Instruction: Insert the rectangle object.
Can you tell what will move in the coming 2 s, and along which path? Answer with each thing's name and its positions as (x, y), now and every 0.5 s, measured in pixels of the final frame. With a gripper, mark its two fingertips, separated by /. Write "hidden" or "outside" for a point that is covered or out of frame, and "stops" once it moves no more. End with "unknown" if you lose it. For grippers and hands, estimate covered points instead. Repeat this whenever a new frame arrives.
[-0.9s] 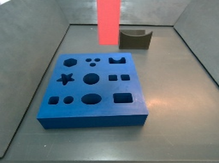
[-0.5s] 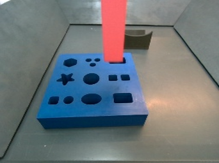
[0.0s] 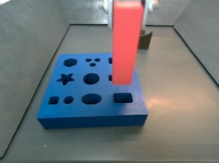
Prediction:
red rectangular block: (125, 44) (130, 67) (129, 75) (128, 83) (127, 91)
robot gripper: (111, 28)/(143, 28) (118, 55)/(149, 55) (117, 64)/(147, 64) (116, 72)/(145, 72) (115, 81)/(142, 81)

